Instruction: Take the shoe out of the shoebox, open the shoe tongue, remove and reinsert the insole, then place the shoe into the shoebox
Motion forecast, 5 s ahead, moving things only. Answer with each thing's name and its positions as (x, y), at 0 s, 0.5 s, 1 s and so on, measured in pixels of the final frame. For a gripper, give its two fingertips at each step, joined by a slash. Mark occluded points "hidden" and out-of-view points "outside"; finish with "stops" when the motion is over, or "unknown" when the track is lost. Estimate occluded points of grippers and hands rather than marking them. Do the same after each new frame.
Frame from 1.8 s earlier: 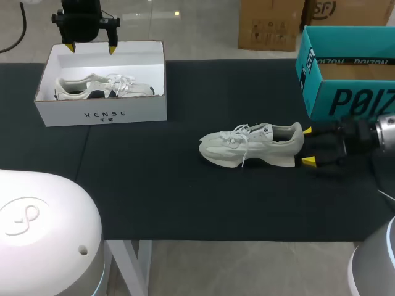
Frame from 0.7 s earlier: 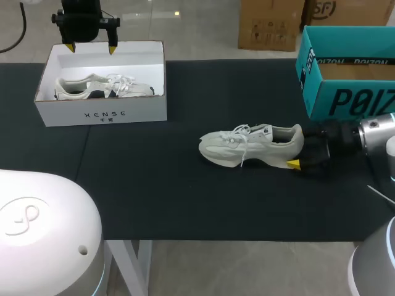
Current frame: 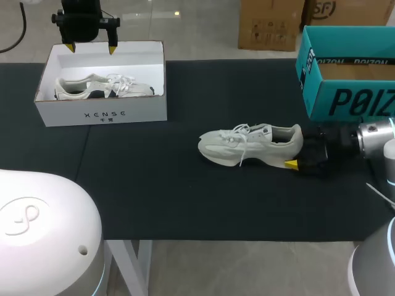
robot's left gripper: (109, 52)/(75, 50) (115, 50)/(82, 48) (161, 68)/(130, 64) (193, 79)/(162, 72) (194, 77)/(162, 71) (216, 81)/(182, 87) (215, 75)/(189, 93) (222, 86)/(210, 112) (216, 84)/(221, 108) (228, 105)/(250, 124) (229, 106)/(257, 120)

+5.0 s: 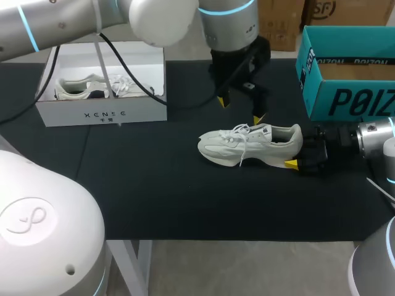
robot's left gripper: (229, 106)/(257, 120) (230, 115)/(261, 125) (239, 119)/(270, 128) (245, 125)/(276, 133) (249, 126)/(278, 135) (248, 131)/(277, 140) (249, 128)/(277, 136) (245, 134)/(273, 141) (248, 135)/(267, 140) (257, 133)/(257, 133) (244, 127)/(245, 127)

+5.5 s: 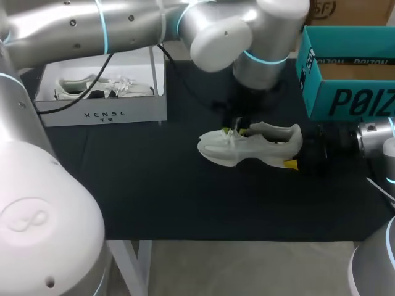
robot's left gripper: (228, 132)/(237, 133) (231, 134)/(246, 133) (228, 139)/(229, 139) (233, 124)/(257, 125) (261, 112)/(290, 127) (270, 111)/(287, 132) (269, 104)/(270, 123) (266, 118)/(265, 121) (265, 131)/(265, 131) (269, 139)/(269, 139) (263, 150)/(263, 150)

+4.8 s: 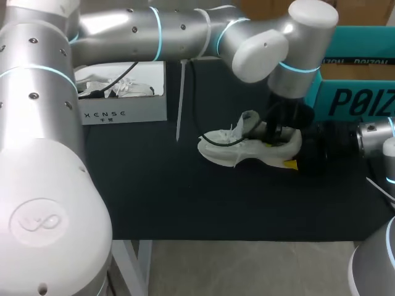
robot's left gripper: (266, 148)/(266, 148) (263, 148)/(263, 148) (268, 143)/(265, 153) (268, 146)/(265, 155) (269, 148)/(268, 152) (270, 142)/(270, 142) (272, 132)/(272, 132) (270, 132)/(270, 134) (274, 137)/(274, 137) (276, 134)/(274, 142) (273, 138)/(272, 147)

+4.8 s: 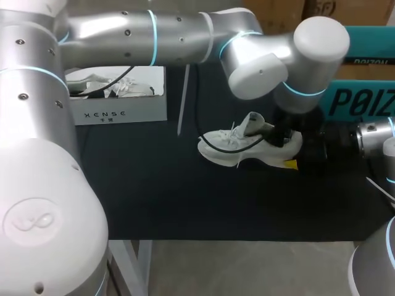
blue insole: hidden hidden hidden hidden (253, 143) (259, 138) (283, 133) (310, 129) (331, 119) (327, 91) (304, 73)
robot's left gripper: (277, 135)/(275, 144) (272, 137)/(271, 146) (274, 135)/(271, 151) (276, 142)/(275, 143) (276, 137)/(276, 138) (281, 128)/(281, 130) (282, 132)/(282, 134) (322, 128)/(321, 130) (363, 117)/(363, 118) (352, 80)/(351, 81) (318, 58)/(317, 59)

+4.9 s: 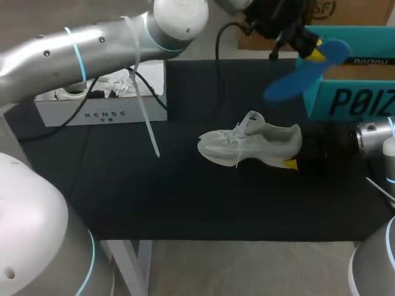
blue insole: (305, 73) (297, 72) (273, 63) (260, 58) (247, 59) (236, 52) (232, 41) (237, 29) (243, 24) stops
robot's left gripper: (323, 58)/(322, 59) (315, 59)/(314, 61) (285, 43)/(284, 44) (265, 31)/(264, 32) (243, 28)/(243, 28) (229, 16)/(228, 16) (228, 8)/(228, 9) outside outside stops

